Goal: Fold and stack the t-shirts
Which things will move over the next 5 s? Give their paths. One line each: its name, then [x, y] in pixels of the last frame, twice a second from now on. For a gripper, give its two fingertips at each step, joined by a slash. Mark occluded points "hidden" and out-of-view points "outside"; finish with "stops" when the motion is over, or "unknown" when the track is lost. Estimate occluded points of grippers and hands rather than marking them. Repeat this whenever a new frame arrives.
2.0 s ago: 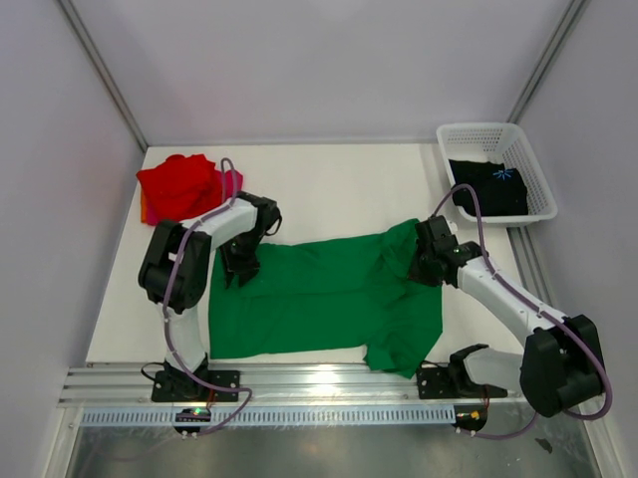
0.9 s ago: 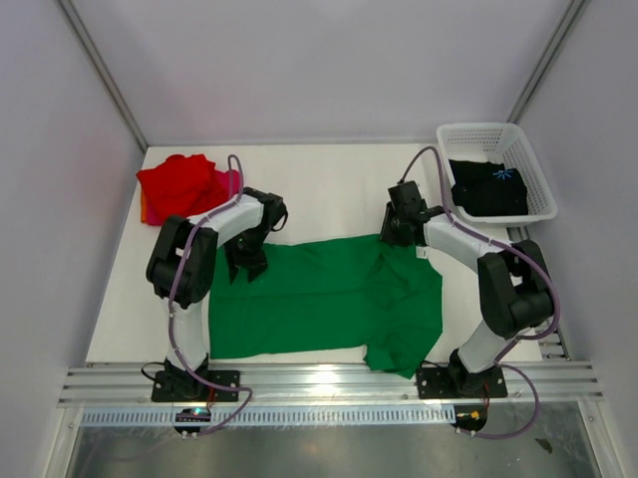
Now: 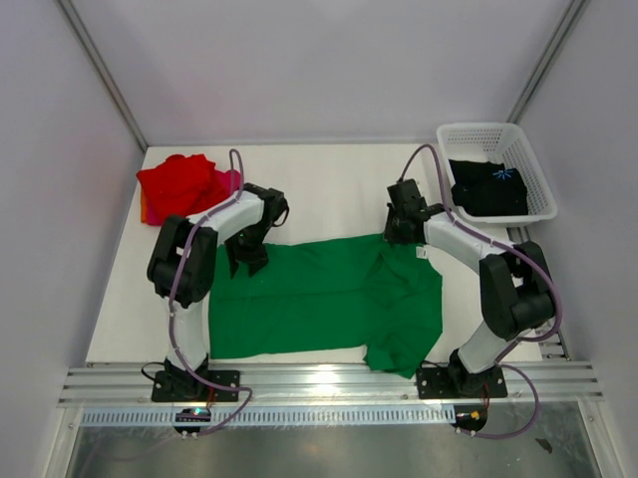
robot's right gripper: [390, 239]/[390, 239] [411, 244]/[411, 244] [406, 265]/[406, 265] [401, 253]/[410, 260] [373, 227]/[383, 233] [370, 247]/[380, 252] [390, 270]/[399, 277] [396, 268]/[406, 275] [361, 279]/[374, 278] [352, 334]/[364, 328] [378, 363]/[392, 359]

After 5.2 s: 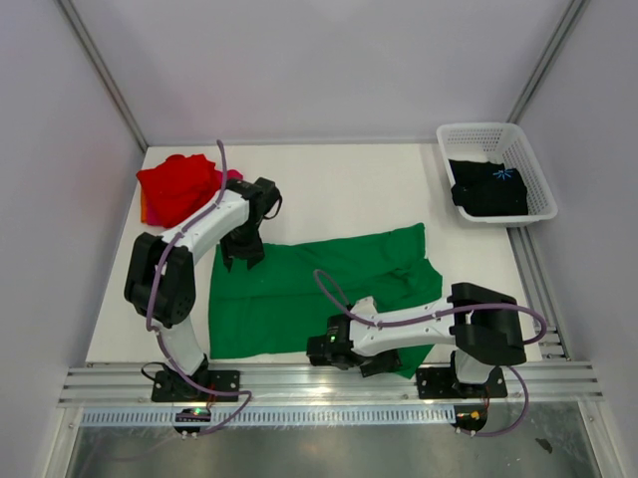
robot's left gripper: [230, 270]/[247, 268] [231, 270]/[249, 268] [232, 270]/[248, 268] [232, 276]/[246, 274] [219, 324]/[233, 313] [215, 346]/[226, 333] [234, 340]/[247, 329] [238, 366]/[250, 354] [233, 386]/[247, 373] [234, 379]/[249, 366] [228, 375]/[241, 363]
robot's right gripper: [384, 368]/[401, 363] [374, 368]/[393, 362] [383, 372]/[394, 368] [389, 367]/[389, 367] [379, 357]/[379, 357] [384, 351]/[384, 351] [387, 344]/[387, 344] [387, 341]/[387, 341] [391, 336]/[391, 336] [384, 329]/[384, 329] [385, 325]/[385, 325]

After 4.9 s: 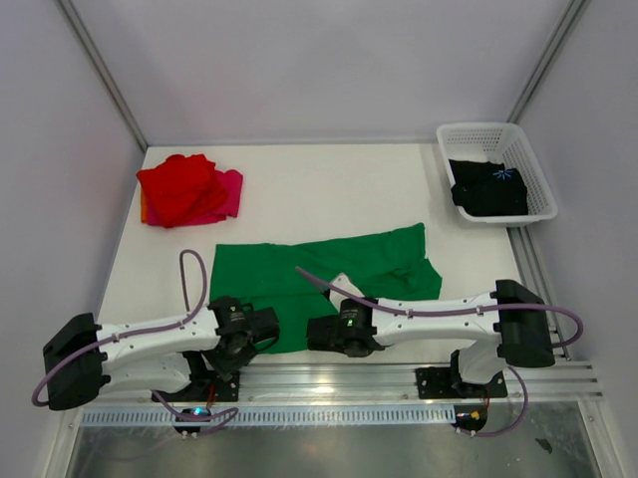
robot's left gripper: [229, 375]/[242, 364] [224, 372]/[239, 360] [216, 363]/[233, 350] [212, 361]/[228, 349] [213, 359]/[233, 345] [213, 362]/[234, 347] [225, 353]/[231, 349] [259, 310]/[274, 297] [246, 313]/[263, 300] [213, 257]/[229, 241] [232, 283]/[249, 274]

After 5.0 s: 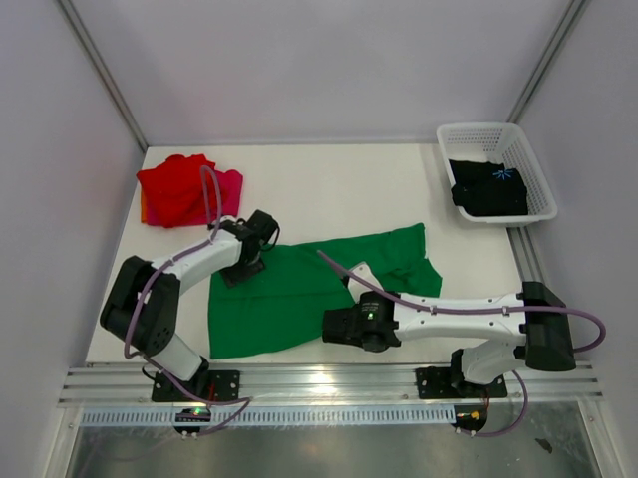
green t-shirt: [323, 288] [322, 287] [322, 286] [321, 283] [319, 279] stops
robot's left gripper: [231, 283]/[248, 274] [226, 291]/[241, 281] [227, 288]/[241, 280] [224, 278]/[237, 271] [224, 263]/[237, 257] [227, 245]/[243, 235] [215, 279]/[228, 264] [208, 305]/[217, 287] [205, 322]/[212, 304] [205, 328]/[212, 311] [210, 316]/[210, 316]

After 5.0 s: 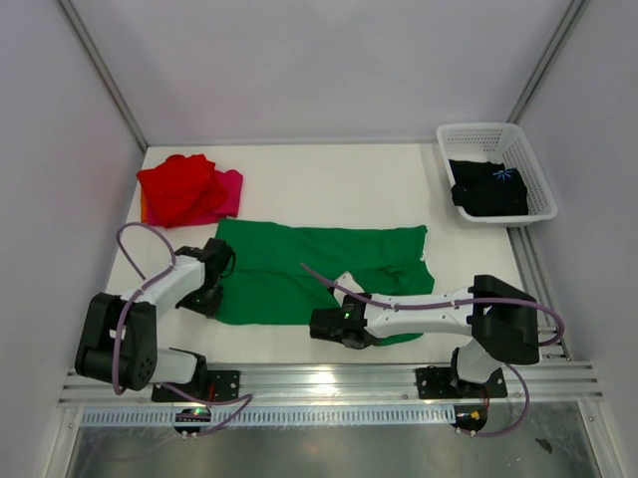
green t-shirt: [319, 277] [320, 269] [322, 262] [322, 257] [321, 251] [321, 247] stops
robot's left gripper: [210, 316]/[210, 316] [210, 305]/[210, 305] [218, 270]/[218, 270] [219, 233]/[219, 233] [218, 219]/[218, 219] [220, 212]/[221, 212] [222, 214]/[223, 214] [228, 202]/[230, 201] [219, 211]/[235, 202] [210, 196]/[229, 186] [210, 204]/[230, 195]
robot's right gripper: [385, 323]/[385, 323] [389, 296]/[389, 296] [396, 262]/[396, 262] [403, 235]/[403, 235] [400, 222]/[400, 222] [405, 223]/[405, 223] [406, 229]/[406, 229] [405, 231]/[407, 229] [411, 226]/[423, 219] [400, 215]/[417, 212] [362, 241]/[378, 235]

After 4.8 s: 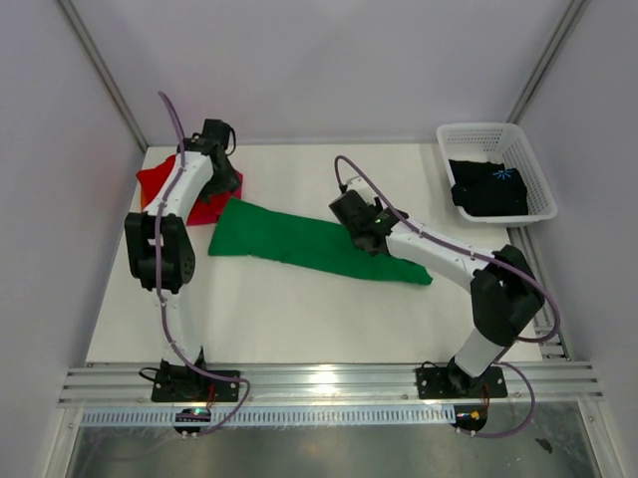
green t-shirt: [319, 244] [319, 244] [322, 245] [328, 248] [331, 250] [331, 250] [331, 249] [331, 249] [331, 249] [334, 253] [342, 267]
robot's left gripper: [211, 202]/[230, 193] [205, 202]/[225, 194] [203, 206]/[224, 198] [200, 206]/[221, 198] [200, 208]/[221, 200] [193, 181]/[214, 168] [186, 185]/[206, 170] [186, 210]/[207, 195] [187, 228]/[208, 213] stops
robot's right gripper: [366, 235]/[382, 229] [362, 246]/[377, 240] [377, 247]/[392, 244] [387, 252]/[402, 249] [383, 255]/[398, 251] [310, 229]/[326, 225] [258, 250]/[272, 244] [255, 250]/[268, 244] [253, 222]/[266, 217] [253, 232]/[266, 228] [254, 251]/[266, 247]

